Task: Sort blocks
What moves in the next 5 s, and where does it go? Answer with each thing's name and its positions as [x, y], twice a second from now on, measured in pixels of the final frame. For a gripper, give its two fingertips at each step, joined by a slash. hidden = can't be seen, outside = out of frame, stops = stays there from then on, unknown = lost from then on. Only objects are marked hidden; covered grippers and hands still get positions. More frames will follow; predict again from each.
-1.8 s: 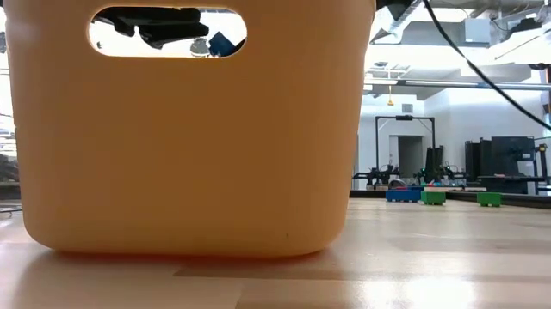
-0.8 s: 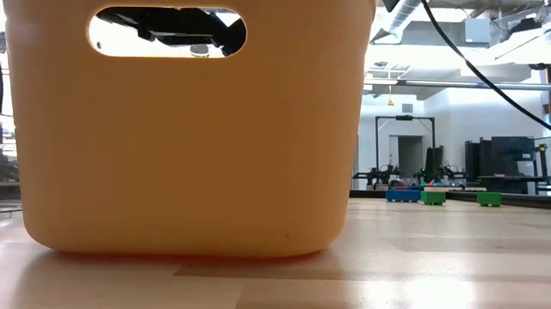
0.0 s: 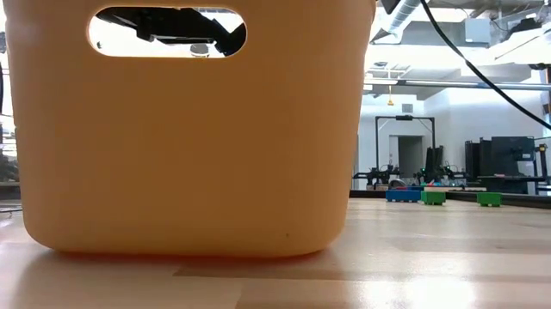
blue block: [217, 31] [193, 37] [129, 26] hidden hidden hidden hidden hidden hidden hidden hidden
left gripper: [216, 39]/[214, 25] [186, 35]/[183, 22] [107, 33]/[104, 19] [49, 88]/[52, 76] [38, 144]/[44, 136] [34, 155]/[47, 148] [40, 141]/[60, 133] [91, 113]/[110, 105] [122, 112]/[140, 105] [125, 128]/[143, 121] [129, 143]/[146, 138]
right gripper: [217, 46]/[224, 36] [271, 54]/[278, 38] [291, 56]/[297, 41] [299, 57]/[306, 42] [301, 58]/[308, 44] [302, 57]/[309, 43] [304, 56]/[311, 41] [326, 82]/[335, 72] [355, 118]/[361, 112] [380, 150]/[381, 145] [406, 182]/[401, 178]

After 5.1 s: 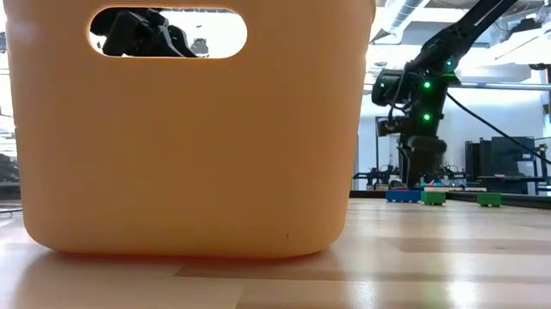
blue block: [403, 196] [403, 196] [397, 188] [388, 176] hidden hidden hidden hidden hidden hidden hidden
left gripper: [129, 146]/[146, 142] [129, 146]/[146, 142] [128, 146]/[145, 142] [131, 130]/[148, 125] [155, 93]/[166, 84] [197, 57]/[198, 45] [239, 21]/[231, 7] [240, 21]/[234, 8] [226, 30]/[222, 18] [151, 76]/[151, 67] [75, 122]/[80, 115]
right gripper: [411, 188]/[405, 185] [410, 197]/[405, 193] [405, 193]/[401, 190] [370, 144]/[370, 140] [318, 80]/[322, 76] [277, 56]/[282, 50] [236, 31]/[242, 24] [239, 34]/[243, 24] [245, 37]/[249, 25] [265, 43]/[270, 30] [285, 48]/[291, 35]

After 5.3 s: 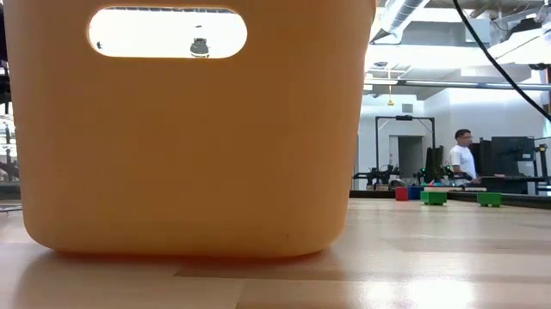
left gripper: [30, 150]/[37, 144] [21, 158]/[36, 152] [39, 137]/[58, 130] [78, 90]/[95, 82] [86, 78]/[102, 70] [99, 101]/[116, 94] [108, 116]/[125, 109] [103, 118]/[121, 111] [98, 120]/[116, 113] [96, 121]/[113, 114] [94, 122]/[111, 115]
right gripper: [297, 52]/[304, 38] [338, 75]/[343, 67] [372, 97]/[375, 93] [403, 139]/[404, 135] [437, 185]/[430, 181] [444, 197]/[433, 193] [436, 200]/[425, 196] [382, 146]/[376, 142] [304, 93]/[300, 88] [251, 97]/[245, 92] [260, 99]/[251, 94]

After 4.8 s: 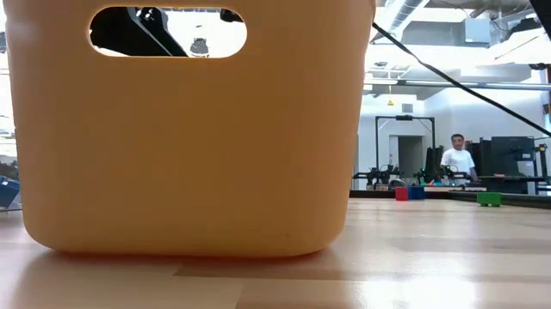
left gripper: [95, 122]/[112, 115] [93, 123]/[110, 116] [93, 123]/[110, 116] [92, 124]/[109, 117] [89, 126]/[106, 119] stops
right gripper: [241, 107]/[232, 101] [288, 86]/[280, 82] [383, 130]/[372, 131] [403, 179]/[387, 180] [406, 186]/[389, 188] [409, 192]/[391, 194] [404, 196]/[396, 194] [396, 189]/[393, 186] [340, 163]/[336, 159] [282, 158]/[278, 154] [266, 170]/[257, 165]

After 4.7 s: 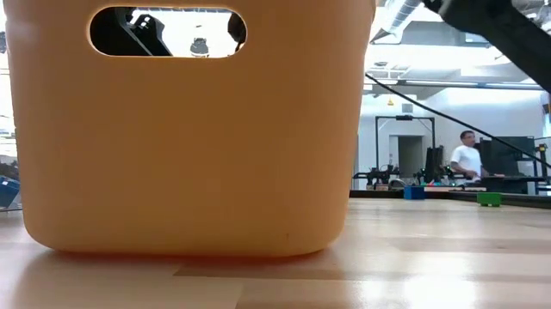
green block: [489, 199] [489, 199] [489, 199] [489, 199] [489, 199] [489, 199] [489, 199] [489, 199] [489, 199] [482, 199] [467, 199]
left gripper: [85, 129]/[102, 122] [85, 129]/[102, 122] [85, 129]/[102, 122] [84, 130]/[101, 123] [84, 130]/[101, 123] [82, 131]/[99, 124] [79, 133]/[96, 127] [77, 135]/[95, 128] stops
right gripper: [267, 163]/[262, 159] [266, 174]/[253, 170] [283, 155]/[268, 152] [320, 125]/[307, 124] [392, 130]/[379, 133] [431, 144]/[418, 150] [450, 164]/[436, 172] [453, 166]/[429, 183] [478, 181]/[462, 188] [490, 193]/[477, 194] [475, 195]/[463, 195]

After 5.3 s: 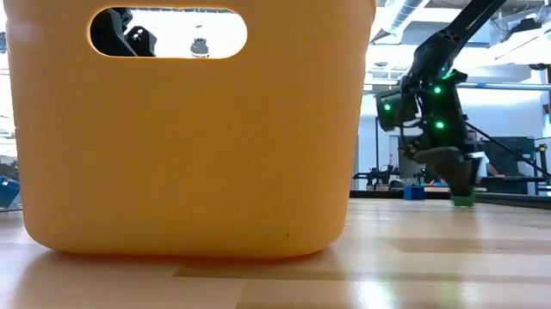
green block: [462, 199] hidden hidden hidden hidden hidden [226, 51] [229, 45] [248, 45] hidden hidden
left gripper: [76, 136]/[93, 130] [76, 136]/[93, 130] [76, 136]/[93, 130] [74, 130]/[92, 123] [87, 115]/[103, 108] [154, 70]/[165, 60] [222, 24]/[226, 11] [220, 45]/[229, 26] [220, 51]/[224, 27] [223, 57]/[231, 39] [222, 58]/[230, 44]
right gripper: [468, 197]/[459, 197] [400, 152]/[392, 151] [331, 107]/[325, 105] [284, 105]/[278, 102] [244, 98]/[238, 94] [238, 74]/[232, 68] [232, 50]/[226, 41] [234, 42]/[226, 34] [253, 43]/[245, 35] [244, 46]/[236, 33] [263, 50]/[253, 34]

